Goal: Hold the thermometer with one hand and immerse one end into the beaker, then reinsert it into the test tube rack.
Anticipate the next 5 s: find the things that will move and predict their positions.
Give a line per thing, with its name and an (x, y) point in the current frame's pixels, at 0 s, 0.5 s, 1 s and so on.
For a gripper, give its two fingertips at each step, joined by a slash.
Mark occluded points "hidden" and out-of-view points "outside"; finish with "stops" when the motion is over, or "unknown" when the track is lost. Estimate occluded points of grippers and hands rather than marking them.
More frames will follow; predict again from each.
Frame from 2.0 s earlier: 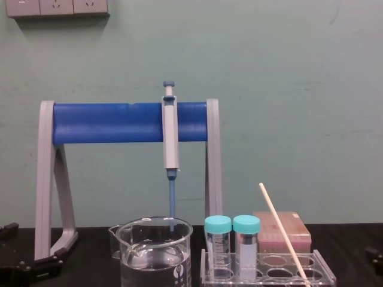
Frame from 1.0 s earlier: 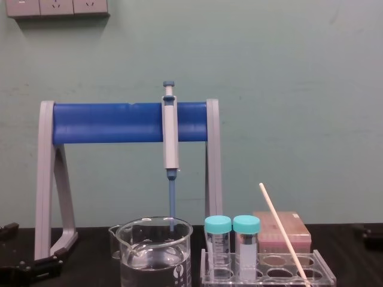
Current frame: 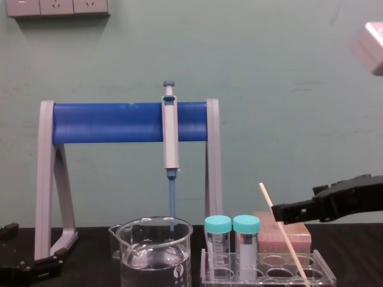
thin white thermometer rod: (290, 245) (290, 245) (290, 245) (290, 245) (290, 245) (290, 245) (292, 245) (296, 244) (297, 239) (299, 235) (302, 207)
right gripper: (274, 213)/(315, 193) (272, 227)/(313, 206) (264, 233)/(305, 211) (261, 231)/(302, 211) (259, 231)/(300, 212) (263, 229)/(296, 213) (270, 227)/(291, 216) (277, 224)/(287, 218) (279, 215)/(285, 212) (282, 208)/(288, 206) (289, 179)/(294, 177)

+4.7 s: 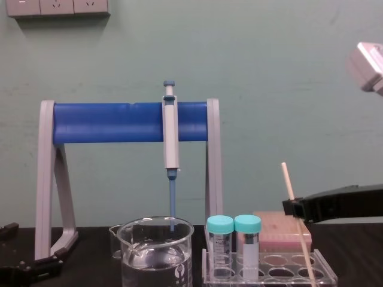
thin white thermometer rod: (301, 234) (303, 190) (306, 146) (265, 101) (207, 102) (165, 118) (144, 153) (147, 168) (149, 183) (151, 194) (152, 200)
right gripper: (285, 207)/(290, 206) (291, 160)/(296, 158) (297, 112)/(303, 111) (259, 65)/(264, 65) (200, 66)/(205, 66) (156, 83)/(161, 84) (135, 120)/(139, 119) (137, 133)/(141, 132) (138, 147)/(143, 146) (140, 159)/(145, 157) (141, 165)/(145, 162)

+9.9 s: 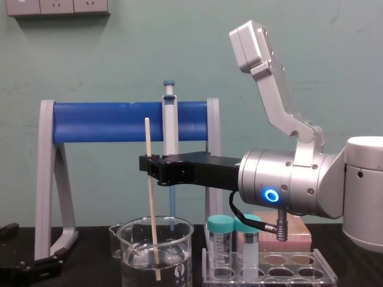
thin white thermometer rod: (152, 199) (152, 199) (150, 191) (169, 137) (210, 97) (279, 102) (318, 143) (315, 172) (307, 189) (305, 204) (304, 215)
right gripper: (141, 163)/(145, 161) (141, 163)/(145, 161) (139, 155)/(144, 154) (159, 102)/(164, 102) (200, 62)/(206, 62) (271, 67)/(277, 67) (311, 107)/(317, 106) (307, 137)/(313, 135) (298, 154)/(304, 152) (295, 170)/(301, 168) (293, 183)/(299, 181)

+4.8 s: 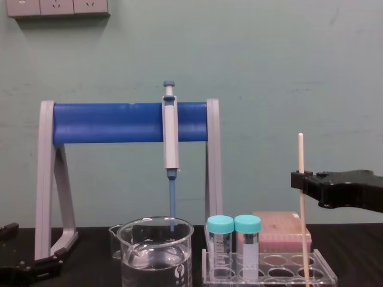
thin white thermometer rod: (303, 212) (304, 219) (305, 225) (305, 232) (307, 232) (302, 236) (295, 244) stops
right gripper: (293, 180)/(299, 178) (293, 189)/(300, 186) (293, 197)/(300, 195) (294, 206)/(300, 203) (289, 206)/(301, 202) (282, 207)/(304, 200) (274, 199)/(310, 190) (293, 166)/(333, 164) (330, 160)/(369, 169) (337, 191)/(373, 199) (338, 190)/(374, 198)

